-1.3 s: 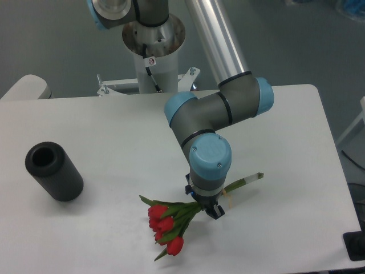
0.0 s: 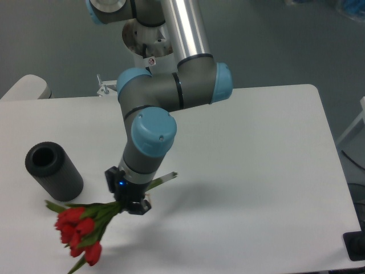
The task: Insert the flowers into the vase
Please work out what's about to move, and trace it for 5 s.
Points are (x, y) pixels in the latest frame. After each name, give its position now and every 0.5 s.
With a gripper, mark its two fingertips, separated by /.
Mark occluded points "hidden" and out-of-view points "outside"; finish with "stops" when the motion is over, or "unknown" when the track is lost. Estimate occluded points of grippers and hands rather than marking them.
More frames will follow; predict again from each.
red tulip bouquet: (100, 218) (41, 217) (26, 189) (11, 162) (3, 145) (3, 142) (8, 144) (15, 147) (23, 152) (29, 156) (29, 156)
gripper: (119, 206)/(119, 206) (67, 208)/(67, 208) (22, 188)/(22, 188) (1, 167)/(1, 167) outside outside (6, 155)/(5, 149) (19, 157)/(17, 149) (34, 170)/(28, 150) (55, 177)/(42, 143) (79, 182)/(63, 149)

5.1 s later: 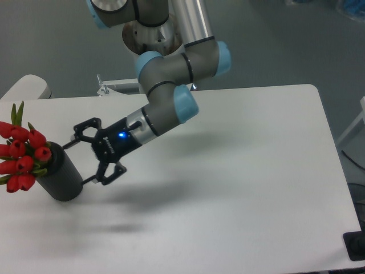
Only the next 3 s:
gripper: (82, 182)/(66, 150) (122, 193)/(101, 162) (180, 210)/(153, 185) (223, 212)/(195, 191) (229, 214)/(206, 190) (230, 219)/(207, 195) (238, 224)/(216, 199)

